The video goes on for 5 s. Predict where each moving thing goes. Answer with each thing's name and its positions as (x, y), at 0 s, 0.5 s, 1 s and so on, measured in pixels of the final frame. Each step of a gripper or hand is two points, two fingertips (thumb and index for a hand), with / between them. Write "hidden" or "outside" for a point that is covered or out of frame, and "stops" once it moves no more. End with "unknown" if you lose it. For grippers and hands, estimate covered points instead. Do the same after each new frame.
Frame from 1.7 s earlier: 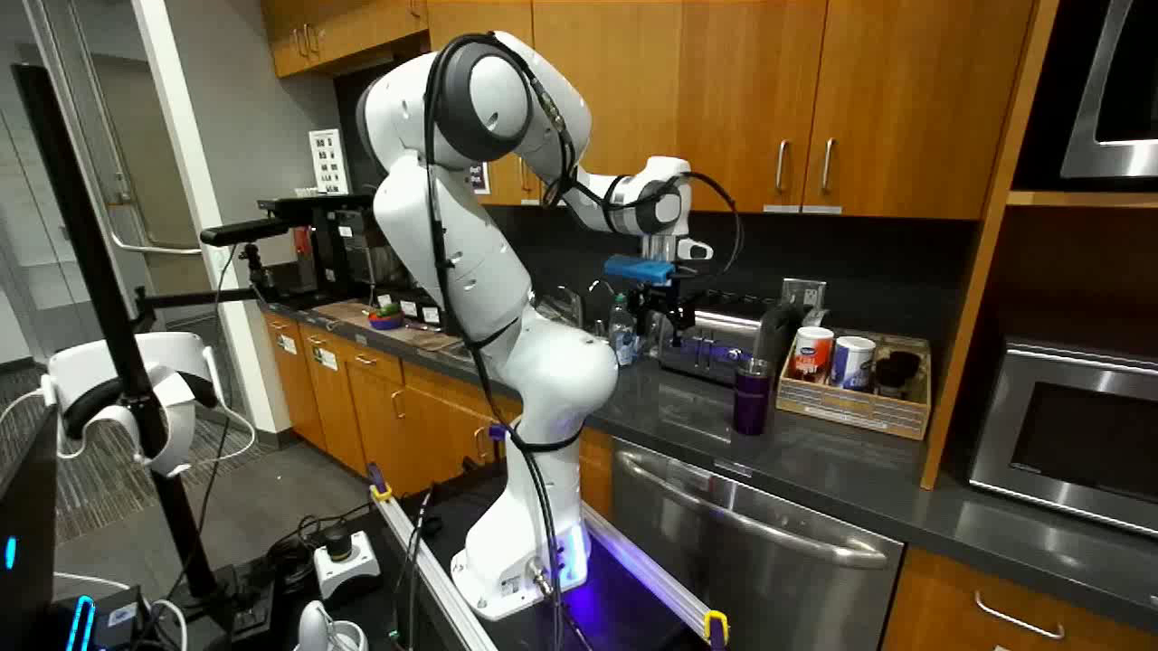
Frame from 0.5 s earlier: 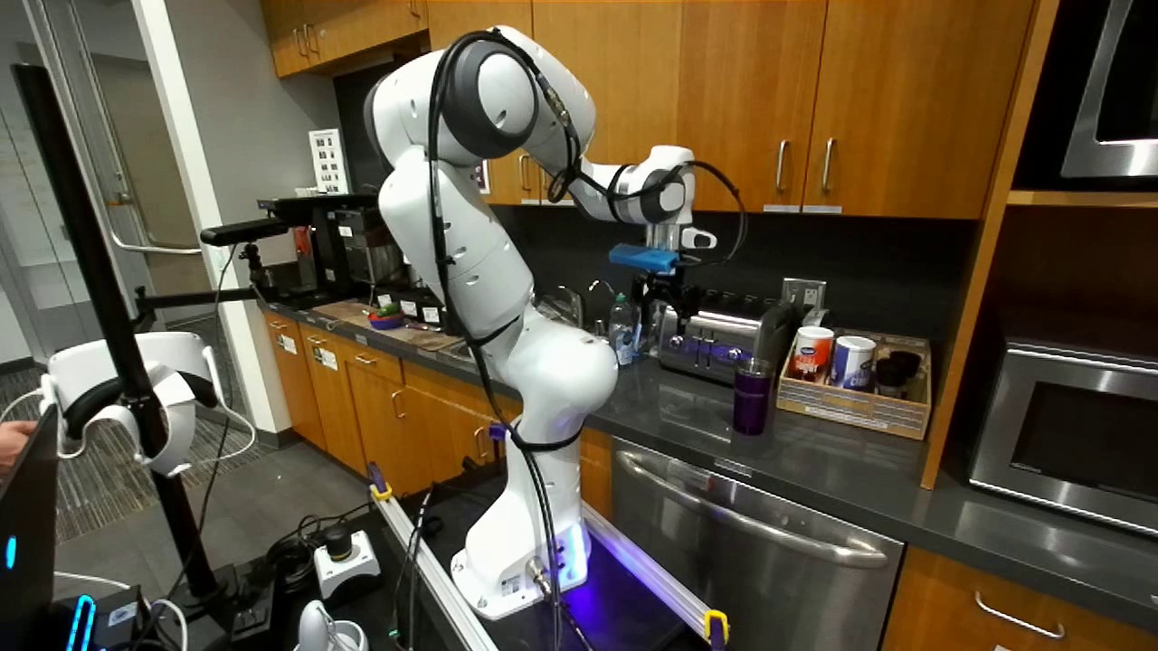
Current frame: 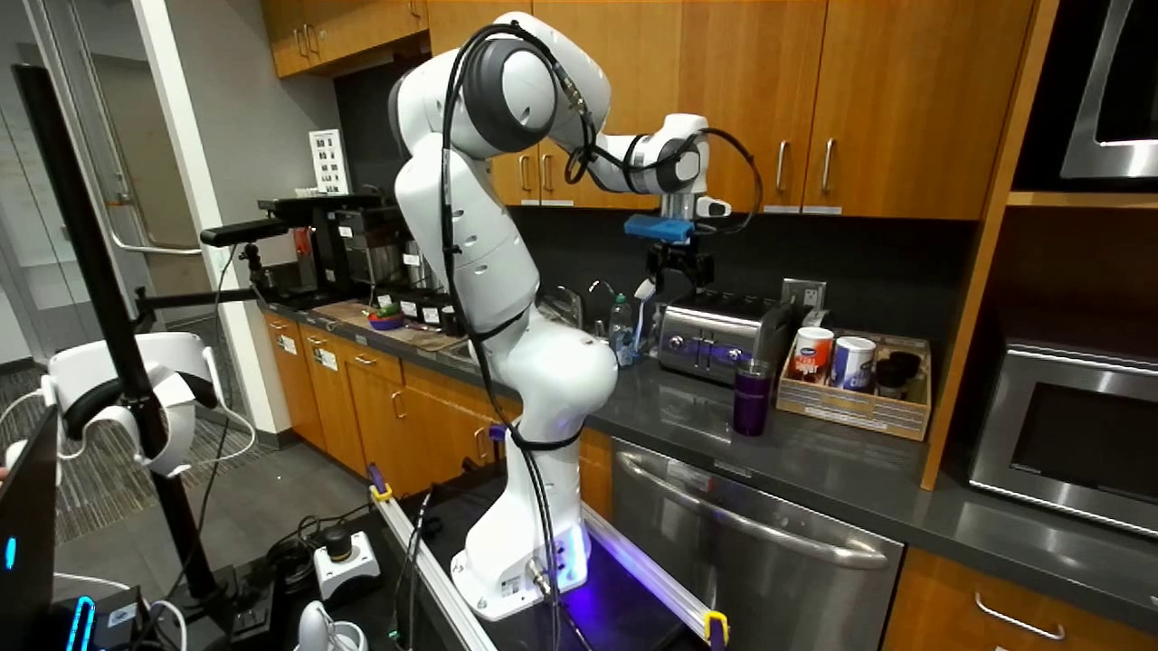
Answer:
white VR controller: (14, 463) (3, 475) (60, 501) (74, 519) (48, 502) (15, 459) (4, 436) (17, 430) hidden (4, 467) hidden
human hand on the left: (5, 470)/(11, 483) outside (72, 508)/(99, 539) (63, 519)/(85, 546) outside outside outside (25, 436)/(31, 450) outside outside outside
gripper: (696, 303)/(662, 294) (703, 331)/(671, 319) (706, 335)/(674, 322) (720, 325)/(690, 312) (714, 332)/(685, 315) (712, 332)/(685, 311) (728, 327)/(699, 310) (729, 327)/(701, 312) (739, 318)/(713, 302) (749, 344)/(727, 327) (749, 350)/(729, 332)

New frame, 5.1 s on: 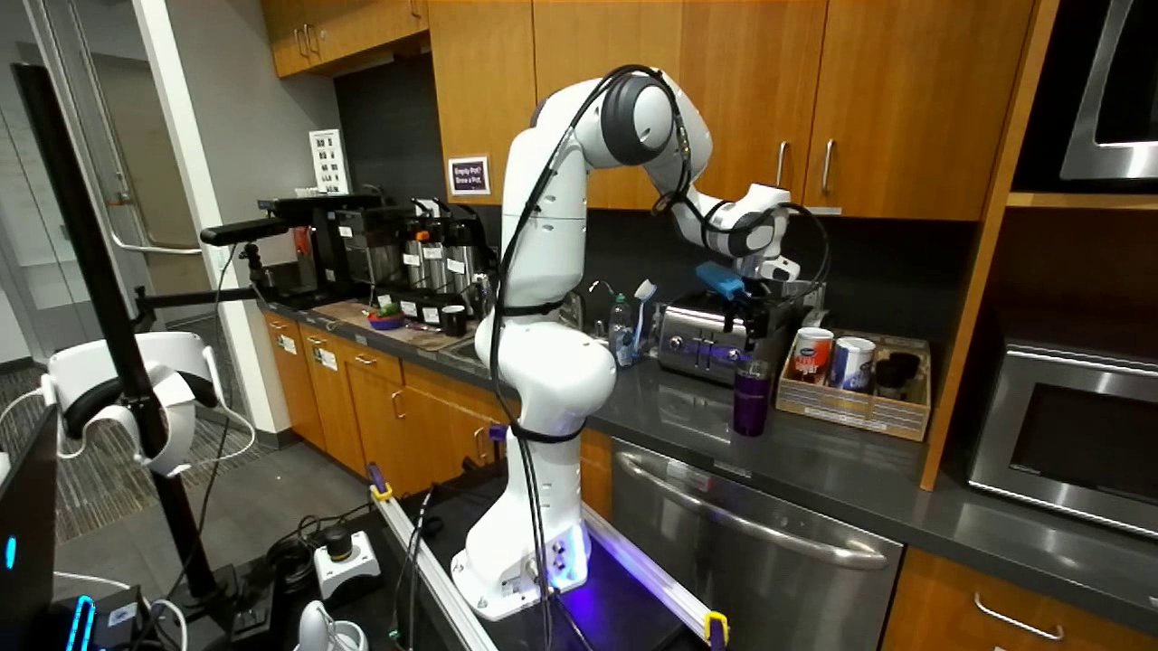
gripper: (749, 350)/(729, 332) (748, 357)/(729, 339) (751, 362)/(733, 344) (750, 365)/(733, 347) (738, 360)/(717, 344) (726, 358)/(702, 342) (722, 355)/(697, 336) (750, 331)/(728, 308) (760, 331)/(734, 312) (753, 341)/(726, 324) (743, 357)/(716, 339)

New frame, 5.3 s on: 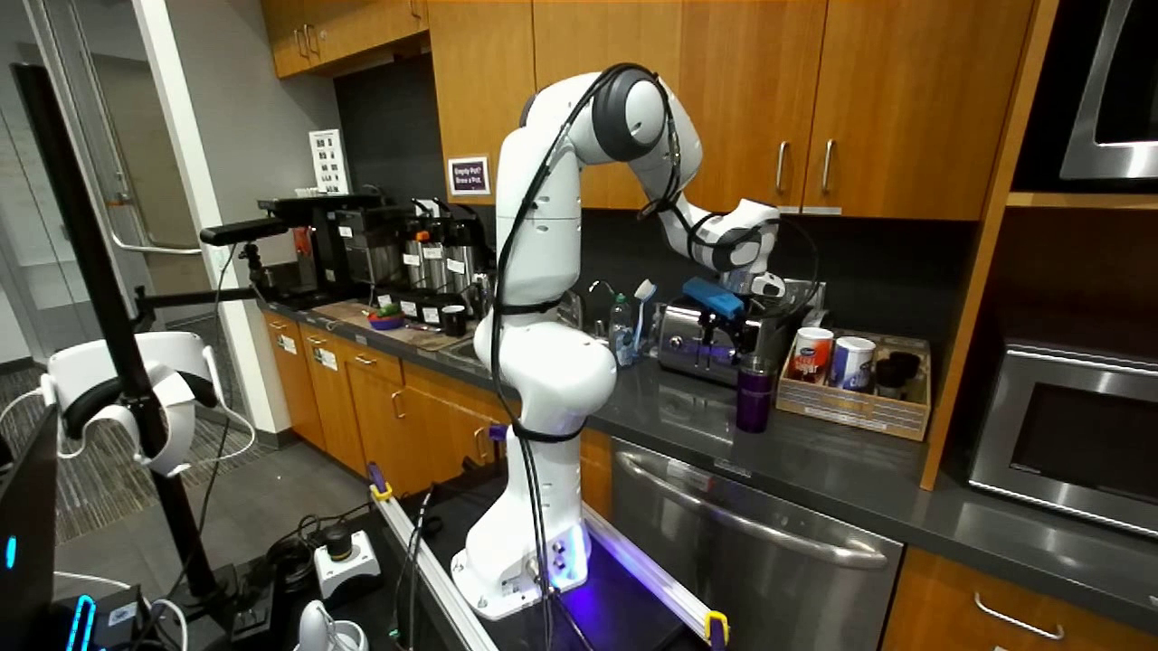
gripper: (734, 363)/(707, 345) (736, 354)/(710, 335) (737, 351)/(711, 332) (734, 352)/(710, 331) (744, 353)/(720, 331) (754, 353)/(727, 334) (752, 359)/(724, 341) (745, 362)/(717, 344) (733, 369)/(706, 347) (739, 372)/(712, 350) (756, 360)/(727, 342)

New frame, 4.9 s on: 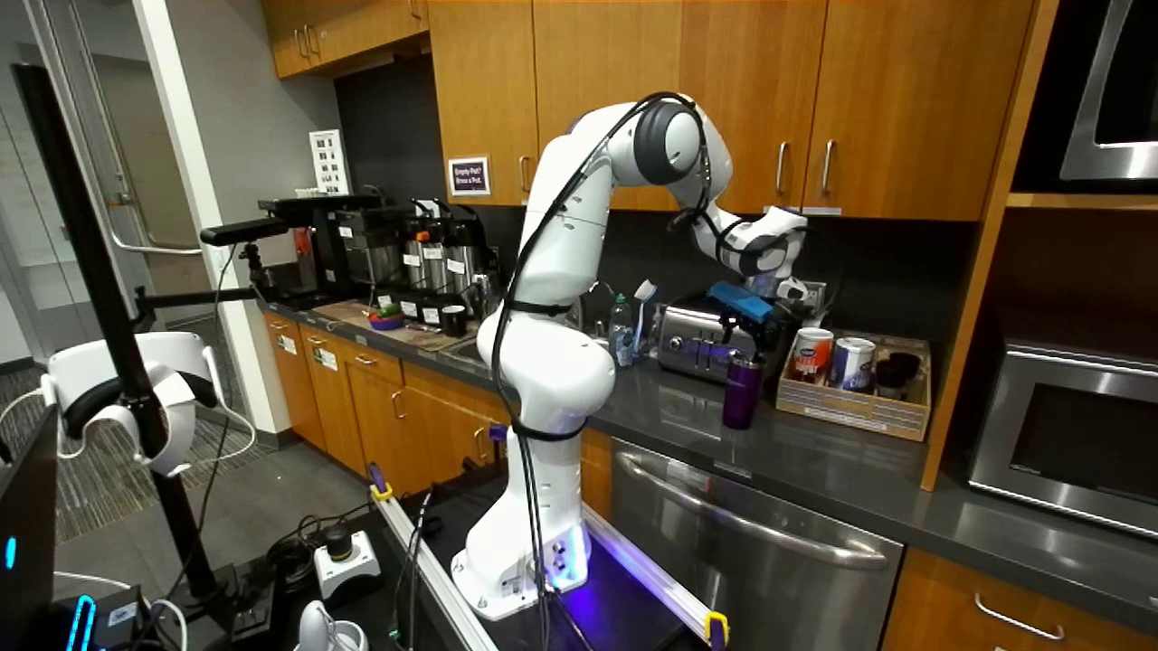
gripper: (755, 361)/(726, 343) (756, 355)/(726, 342) (750, 355)/(720, 342) (742, 356)/(712, 343) (740, 359)/(711, 345) (738, 374)/(711, 357) (743, 371)/(718, 351) (756, 375)/(730, 355) (767, 385)/(741, 368) stops

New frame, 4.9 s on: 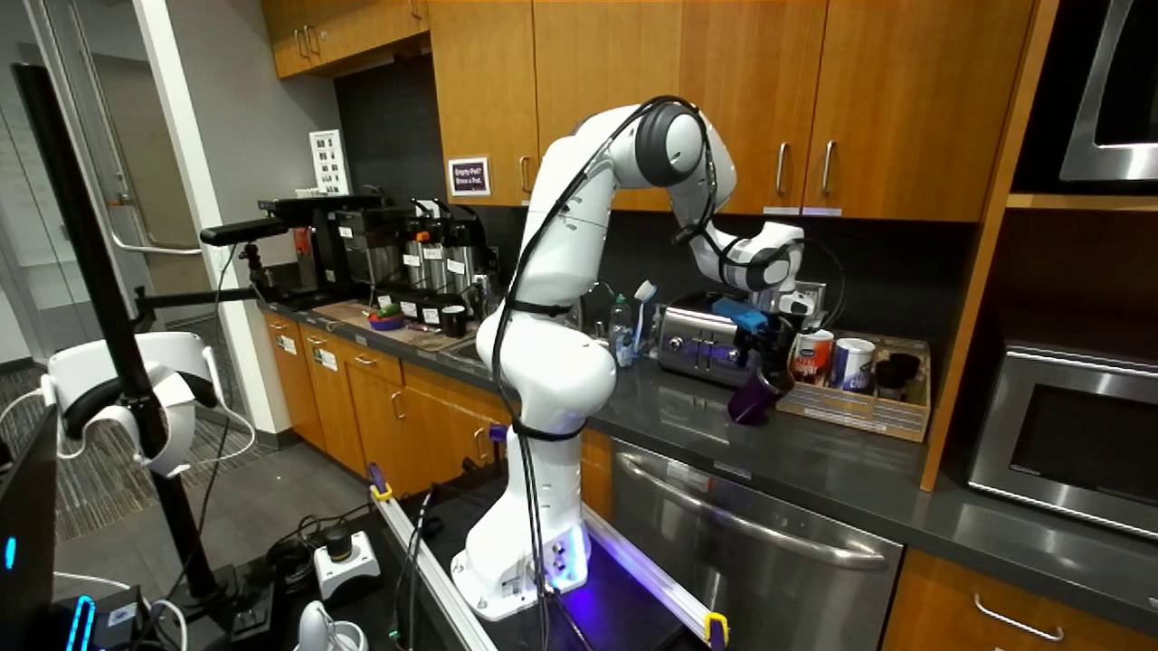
gripper: (768, 382)/(743, 365) (774, 384)/(754, 366) (775, 383)/(763, 364) (782, 371)/(761, 356) (765, 371)/(732, 360) (760, 371)/(723, 360) (763, 370)/(722, 366) (762, 378)/(719, 382) (775, 391)/(733, 399) (763, 373)/(726, 384) (734, 366)/(704, 380)

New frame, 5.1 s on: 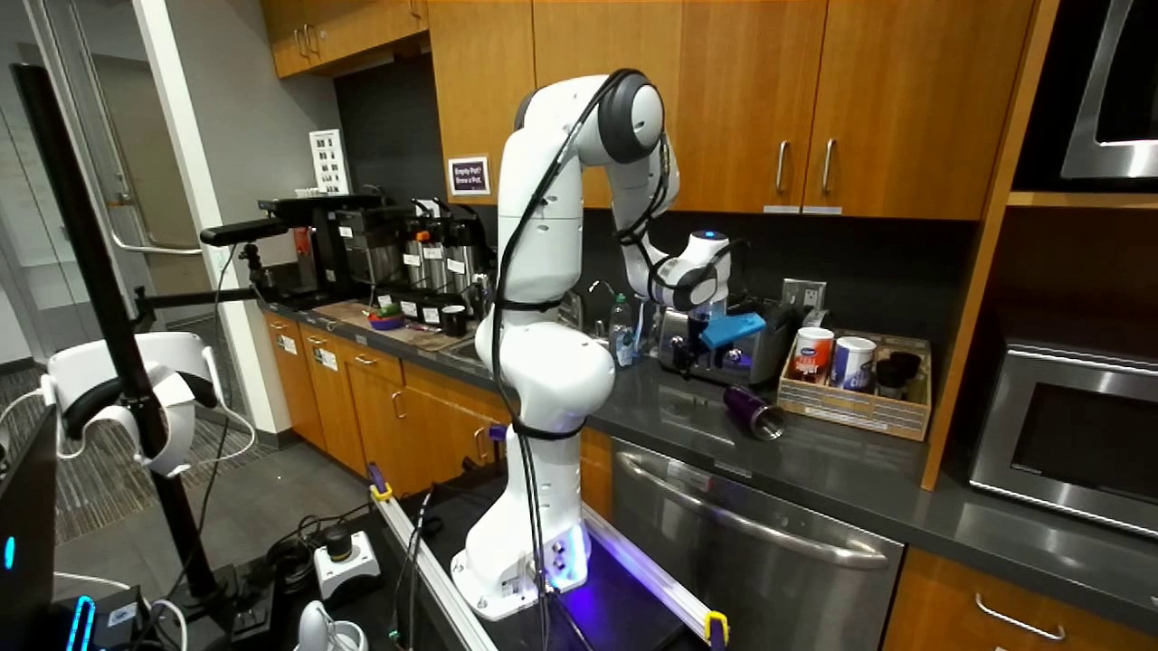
white VR controller: hidden (2, 432) (10, 439) (14, 456) hidden hidden hidden hidden hidden hidden hidden
bottle with green cap: hidden hidden hidden hidden hidden hidden (959, 277) (909, 296) hidden hidden hidden
human hand on the right: outside outside outside outside outside outside (995, 278)/(926, 264) (921, 289)/(880, 279) (892, 298)/(862, 295) (874, 306)/(852, 310) (858, 313)/(843, 324)
gripper: (717, 367)/(688, 379) (705, 366)/(676, 373) (722, 366)/(690, 373) (731, 358)/(698, 365) (745, 365)/(711, 372) (755, 377)/(721, 383) (755, 385)/(722, 390) (754, 393)/(720, 397) (754, 396)/(721, 401) stops

